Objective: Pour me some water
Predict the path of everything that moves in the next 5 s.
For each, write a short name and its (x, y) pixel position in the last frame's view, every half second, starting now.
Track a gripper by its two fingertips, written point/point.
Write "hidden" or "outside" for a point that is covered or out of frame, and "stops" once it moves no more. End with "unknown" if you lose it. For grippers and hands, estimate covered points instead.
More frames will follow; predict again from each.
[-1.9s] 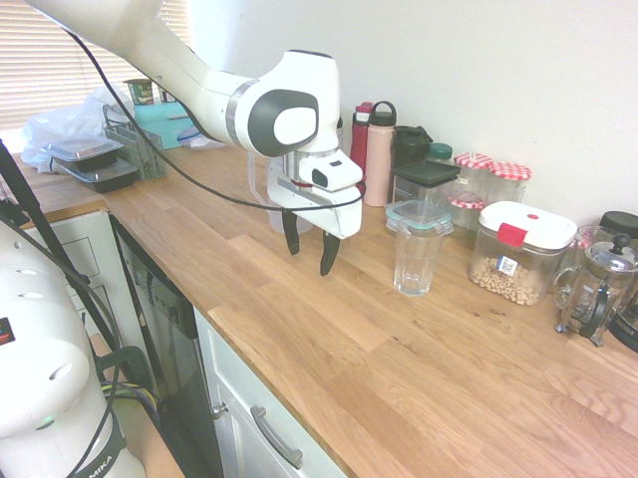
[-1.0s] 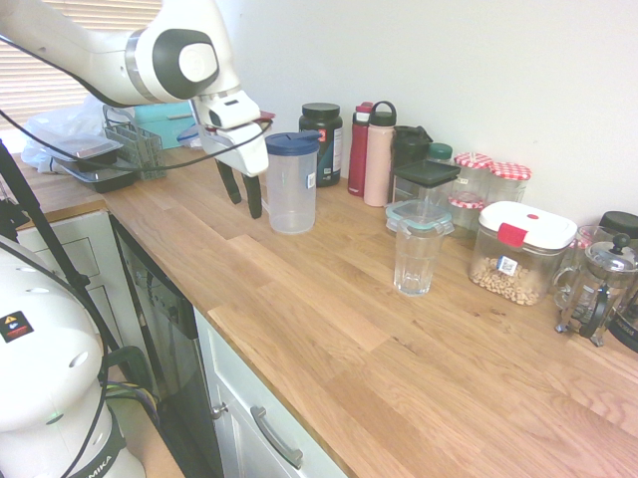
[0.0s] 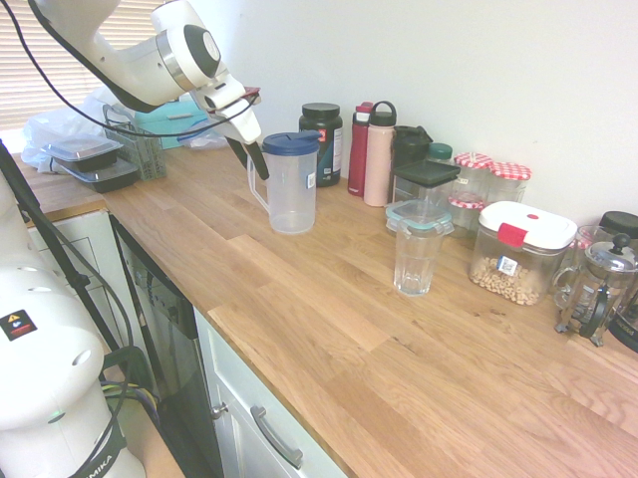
clear plastic pitcher with blue lid: (289, 182) (289, 182) (289, 182) (285, 181) (279, 166) (277, 170) (277, 181) (306, 218) (363, 253) (432, 243) (448, 230)
gripper: (265, 172)/(251, 165) (269, 175)/(256, 167) (265, 177)/(258, 173) (262, 177)/(260, 176) (260, 165)/(258, 164) (246, 162)/(243, 161) (256, 173)/(251, 173) (281, 209)/(275, 208) (340, 250)/(333, 249) (428, 218)/(420, 217) (451, 189)/(443, 189)

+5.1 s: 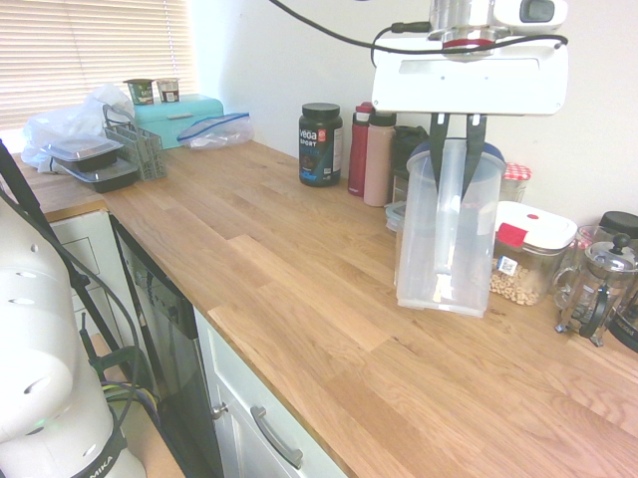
clear plastic pitcher with blue lid: (450, 228) (427, 247) (415, 254) (404, 256) (371, 264) (320, 238) (287, 179) (278, 165) (276, 170) (275, 174) (276, 177)
gripper: (449, 191)/(441, 191) (420, 209)/(413, 209) (416, 211)/(409, 210) (408, 219)/(401, 218) (358, 237)/(351, 235) (288, 230)/(284, 228) (257, 169)/(254, 168) (266, 157)/(263, 156) (253, 165)/(251, 164) (250, 172)/(249, 171) (252, 175)/(250, 174)

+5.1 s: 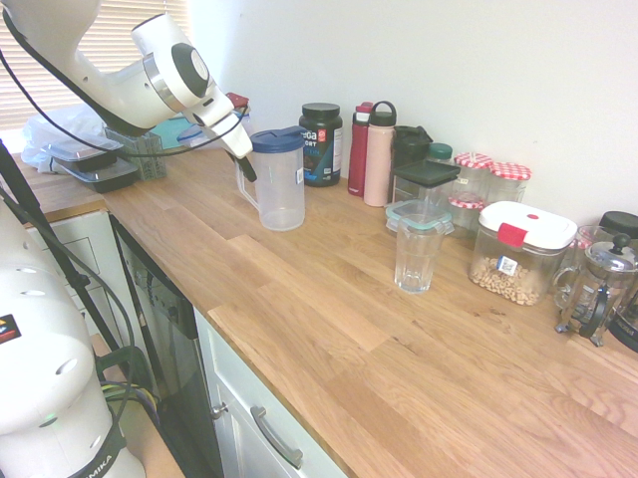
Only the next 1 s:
gripper: (252, 174)/(251, 173) (259, 175)/(252, 170) (236, 187)/(221, 180)

